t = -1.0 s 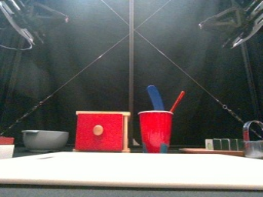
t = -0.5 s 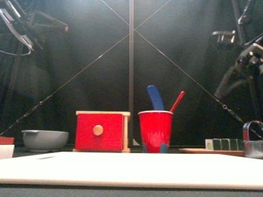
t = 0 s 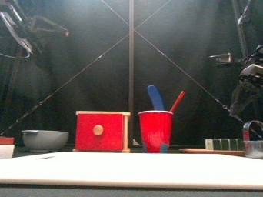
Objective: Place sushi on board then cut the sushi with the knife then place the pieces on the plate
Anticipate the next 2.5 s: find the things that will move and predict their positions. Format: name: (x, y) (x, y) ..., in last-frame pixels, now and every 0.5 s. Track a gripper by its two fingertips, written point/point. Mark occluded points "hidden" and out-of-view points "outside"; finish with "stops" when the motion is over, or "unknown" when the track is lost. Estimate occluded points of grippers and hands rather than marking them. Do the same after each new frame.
green toy sushi roll: (225, 144) (225, 144) (225, 144) (225, 144) (225, 136) (227, 109)
left gripper: (67, 35)/(67, 32) (67, 36)/(68, 33) (67, 43)/(67, 40) (66, 47)/(67, 44) (66, 49)/(67, 46) (66, 50)/(67, 47)
right gripper: (233, 116)/(231, 114) (230, 131)/(222, 127) (232, 142)/(219, 137) (233, 149)/(221, 145) (231, 141)/(224, 138) (231, 115)/(225, 112)

